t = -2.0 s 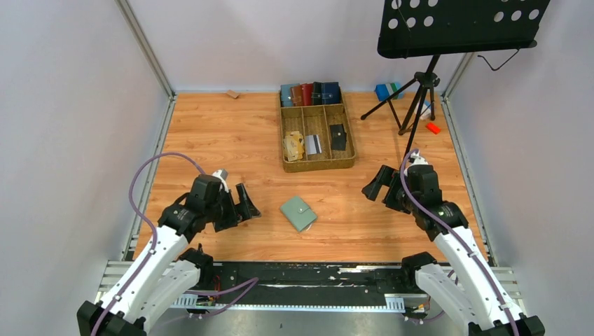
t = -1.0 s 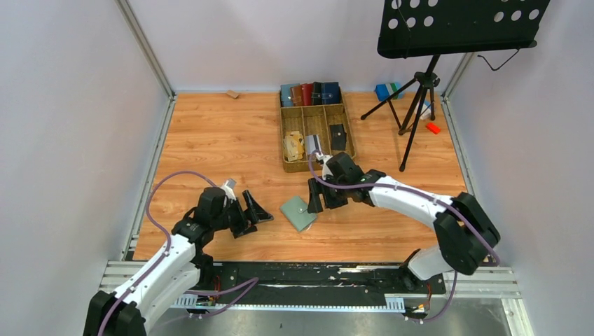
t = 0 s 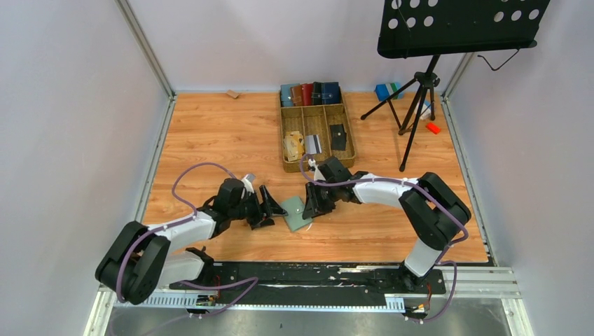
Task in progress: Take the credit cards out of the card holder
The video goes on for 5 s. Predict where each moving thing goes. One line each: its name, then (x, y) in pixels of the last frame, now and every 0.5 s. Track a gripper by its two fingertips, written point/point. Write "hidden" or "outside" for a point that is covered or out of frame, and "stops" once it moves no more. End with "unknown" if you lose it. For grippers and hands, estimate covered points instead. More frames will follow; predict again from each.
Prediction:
robot's left gripper: (274, 223)/(287, 213) (281, 218)/(290, 212) (286, 214)/(286, 214) (286, 215)/(286, 215) (286, 214)/(286, 214) (285, 215)/(285, 215) (285, 215)/(285, 215) (285, 214)/(285, 214) (271, 219)/(290, 213) (279, 215)/(296, 210) (279, 219)/(294, 215)
robot's right gripper: (304, 217)/(307, 217) (302, 220)/(302, 220) (296, 219)/(305, 220) (294, 215)/(305, 212) (298, 212)/(310, 209) (327, 210)/(341, 208) (303, 207)/(320, 204) (304, 211)/(312, 209) (307, 209)/(307, 209) stops

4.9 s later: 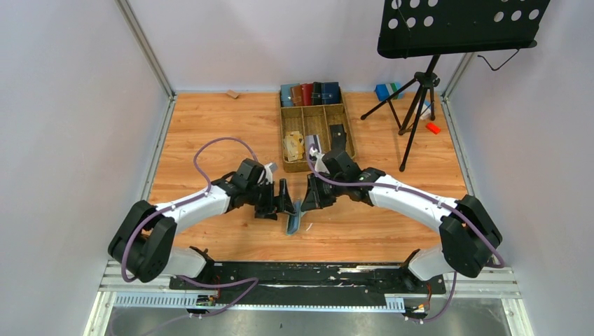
green card holder: (294, 216) (302, 216) (305, 214) (304, 221) (304, 226) (304, 221) (301, 223) (303, 225) stops
robot's left gripper: (278, 219)/(297, 214) (279, 224)/(296, 219) (293, 211)/(293, 211) (287, 217)/(287, 217) (286, 227)/(286, 227) (288, 217)/(289, 216) (282, 224)/(284, 223) (284, 228)/(286, 227) (286, 229)/(288, 228) (291, 227)/(293, 226) (288, 230)/(295, 226)
robot's right gripper: (303, 208)/(303, 208) (314, 206)/(314, 206) (314, 206)/(320, 204) (324, 220)/(342, 218) (319, 203)/(323, 202) (313, 214)/(317, 213) (321, 223)/(336, 220) (322, 224)/(338, 222) (317, 225)/(331, 223) (314, 224)/(317, 224) (315, 224)/(316, 224)

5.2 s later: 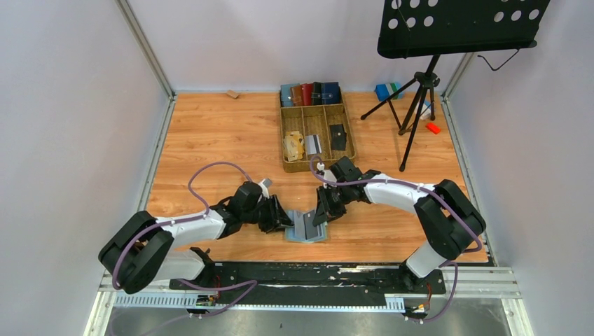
green card holder: (306, 226) (310, 225) (314, 221) (311, 223) (310, 226) (314, 226) (313, 226) (314, 225) (318, 222) (325, 211) (332, 200)
white credit card: (298, 225) (302, 221) (307, 217) (305, 221) hidden (305, 224) (304, 224) (303, 224) (306, 221) (314, 209) (320, 198)
dark grey credit card: (312, 225) (315, 226) (319, 223) (317, 224) (317, 225) (318, 224) (318, 225) (320, 225) (323, 222) (332, 210) (340, 200)
robot's left gripper: (290, 229)/(296, 225) (300, 224)/(302, 223) (302, 219)/(302, 219) (300, 222)/(300, 222) (300, 227)/(301, 227) (300, 225)/(303, 224) (295, 228)/(304, 223) (300, 228)/(300, 228) (302, 225)/(302, 225) (309, 214)/(309, 214) (317, 202)/(317, 202)
robot's right gripper: (315, 224)/(316, 224) (313, 227)/(317, 227) (316, 223)/(324, 225) (319, 219)/(325, 222) (313, 220)/(316, 221) (319, 220)/(320, 221) (319, 221)/(320, 221) (322, 221)/(333, 221) (323, 206)/(329, 205) (324, 197)/(328, 199) (327, 199)/(329, 202)

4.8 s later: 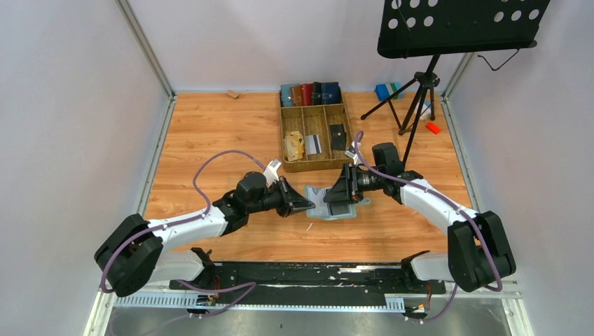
green card holder: (330, 202) (334, 198) (337, 190) (336, 185) (331, 186) (323, 193) (303, 214) (298, 222) stops
white credit card: (317, 200) (322, 195) (324, 188) (325, 183) (326, 184) (328, 186) (338, 176) (337, 157) (325, 141) (319, 135) (315, 138)
dark grey credit card: (338, 202) (342, 197) (345, 189) (345, 183) (341, 185) (332, 192) (308, 214) (301, 223) (303, 224) (307, 224) (308, 225)
robot's left gripper: (314, 205)/(314, 205) (319, 198)/(319, 198) (322, 192)/(322, 192) (320, 190)/(320, 190) (318, 190)/(318, 190) (307, 195)/(307, 195) (291, 214)/(291, 214) (284, 223)/(284, 223) stops
robot's right gripper: (324, 199)/(328, 201) (329, 199)/(332, 202) (330, 193)/(331, 196) (331, 189)/(331, 190) (331, 188)/(331, 188) (334, 189)/(334, 189) (343, 180)/(343, 180) (343, 166)/(343, 166) (329, 145)/(329, 145) (322, 134)/(322, 134) (316, 141)/(316, 141)

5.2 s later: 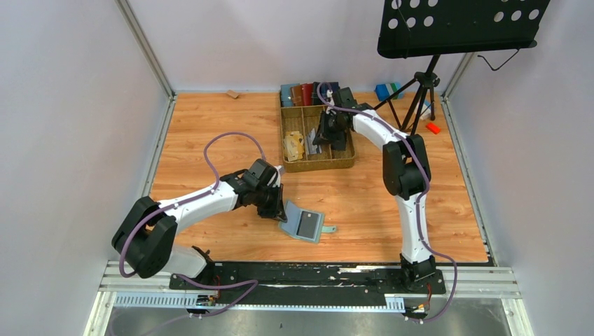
green card holder: (303, 222) (303, 222) (305, 214) (307, 199) (309, 184) (312, 179) (314, 178) (316, 180) (317, 183) (312, 179) (311, 177)
dark grey credit card: (308, 225) (308, 225) (311, 216) (314, 200) (317, 183) (321, 177) (322, 175) (325, 176) (324, 179) (318, 173) (317, 171)
robot's left gripper: (286, 220)/(286, 220) (286, 220)/(286, 220) (292, 219)/(292, 219) (298, 204)/(298, 204) (297, 185)/(297, 185) (300, 181)/(300, 181) (301, 181)/(301, 181) (285, 195)/(290, 191) (299, 181)/(302, 178) (305, 180)/(309, 175) (307, 177)/(311, 173)
robot's right gripper: (315, 142)/(316, 142) (317, 140)/(322, 141) (327, 157)/(346, 159) (329, 191)/(345, 194) (327, 190)/(341, 196) (326, 183)/(335, 191) (328, 179)/(330, 181) (331, 183)/(331, 184) (332, 183)/(332, 184) (325, 176)/(325, 177) (323, 176)/(323, 176)

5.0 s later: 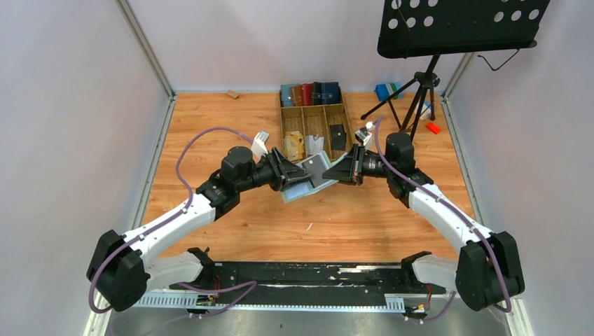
green card holder: (311, 177) (310, 178) (308, 180) (307, 181) (306, 182) (306, 184) (306, 187) (307, 189) (307, 189) (306, 184) (305, 182)
dark grey credit card: (316, 171) (315, 172) (314, 173) (313, 174) (312, 176) (312, 179) (310, 181) (309, 183) (308, 182) (307, 178) (307, 176)
robot's left gripper: (307, 177)/(311, 173) (308, 177)/(310, 173) (307, 174)/(307, 173) (305, 180)/(305, 180) (303, 186)/(303, 186) (305, 184)/(307, 180) (304, 187)/(304, 187) (302, 192)/(302, 192) (300, 193)/(302, 187) (303, 185)/(303, 185) (297, 187)/(297, 187)

